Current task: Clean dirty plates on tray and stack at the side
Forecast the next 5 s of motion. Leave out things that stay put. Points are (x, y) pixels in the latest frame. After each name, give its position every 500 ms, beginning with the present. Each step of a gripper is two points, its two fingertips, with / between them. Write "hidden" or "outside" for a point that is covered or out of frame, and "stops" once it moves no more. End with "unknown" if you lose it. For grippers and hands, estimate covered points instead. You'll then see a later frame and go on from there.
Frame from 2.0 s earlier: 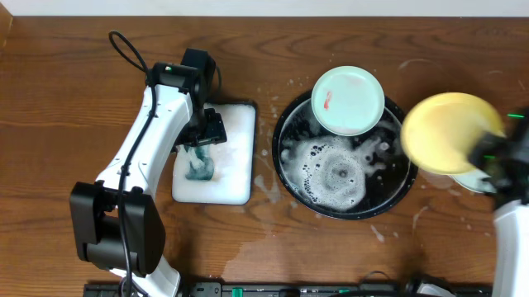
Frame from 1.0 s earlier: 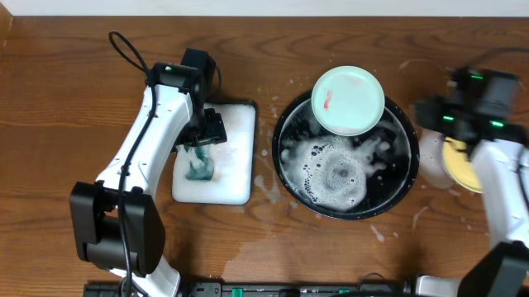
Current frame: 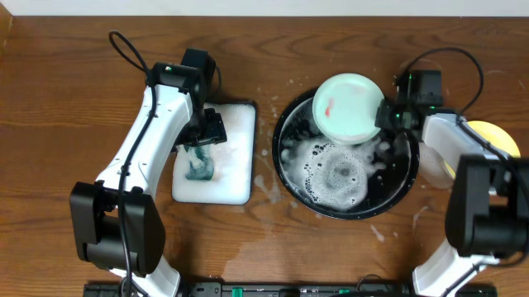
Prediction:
pale green plate: (349, 108) (355, 147) (352, 157) stops
green and yellow sponge: (198, 162) (198, 162) (198, 162) (198, 162) (197, 162) (207, 157) (219, 163) (224, 159) (233, 146) (290, 140) (329, 151)
robot's left gripper: (182, 145)/(216, 139) (183, 156)/(212, 151) (174, 148)/(211, 142) (185, 155)/(216, 150) (195, 165)/(207, 163) (208, 153)/(212, 152) (216, 154)/(237, 152) (222, 158)/(242, 158) (225, 150)/(228, 150) (300, 123)/(303, 123) (336, 156)/(350, 158)
robot's right gripper: (384, 113)/(384, 113) (396, 152)/(396, 152) (383, 161)/(390, 162) (381, 164)/(381, 164) stops

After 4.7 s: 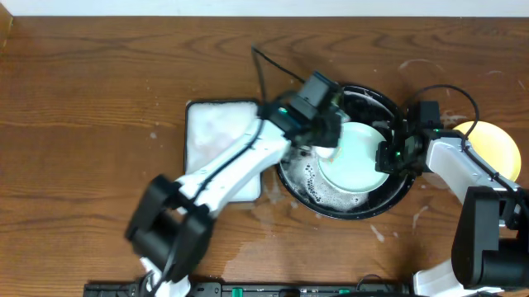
green and yellow sponge: (326, 145) (331, 155) (337, 165) (332, 160) (324, 150) (339, 154) (331, 157) (333, 150) (330, 157) (292, 137) (239, 130)
robot's left gripper: (333, 133)/(338, 134) (331, 159)/(350, 162) (336, 160)/(347, 163) (349, 168)/(351, 169) (326, 151)/(328, 151) (343, 155)/(346, 155) (335, 166)/(337, 166) (333, 141)/(336, 141) (341, 164)/(344, 164) (295, 127)/(298, 127) (224, 112)/(227, 111)
robot's right gripper: (381, 164)/(381, 164) (380, 165)/(380, 165) (380, 165)/(380, 165) (380, 166)/(380, 166) (378, 167)/(378, 167) (378, 167)/(378, 167) (378, 167)/(378, 167) (375, 167)/(375, 167) (375, 167)/(375, 167) (375, 164)/(375, 164) (388, 153)/(390, 154)

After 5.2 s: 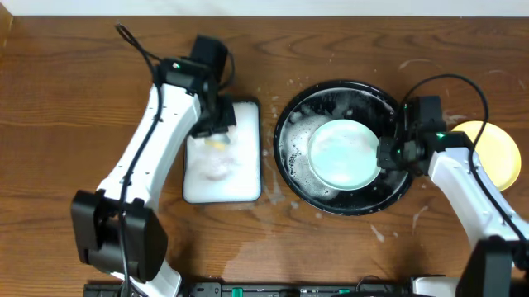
pale green plate: (345, 154) (347, 156) (347, 156) (345, 155) (364, 149) (360, 134) (404, 132) (447, 131) (475, 151) (483, 157) (484, 157)
green and yellow sponge: (218, 136) (220, 152) stops
robot's left gripper: (217, 129)/(223, 127) (203, 147)/(235, 142) stops
robot's right gripper: (381, 156)/(390, 157) (373, 161)/(373, 161) (380, 159)/(395, 163) (380, 161)/(380, 161) (397, 134)/(397, 134) (384, 122)/(384, 122) (382, 118)/(382, 118) (461, 137)/(461, 137) (500, 159)/(517, 186) (399, 117)/(441, 110) (395, 154)/(445, 142)

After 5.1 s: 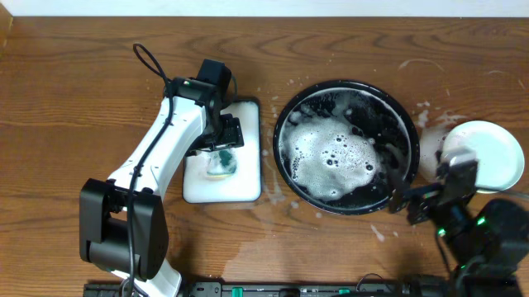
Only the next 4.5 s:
robot's left gripper: (203, 147)/(236, 141) (203, 146)/(236, 141) (203, 147)/(236, 141) (204, 147)/(238, 143) (149, 141)/(188, 135) (123, 174)/(160, 164) (138, 173)/(171, 164) stops
robot's right gripper: (387, 165)/(435, 153) (364, 183)/(406, 169) (366, 178)/(409, 164) stops

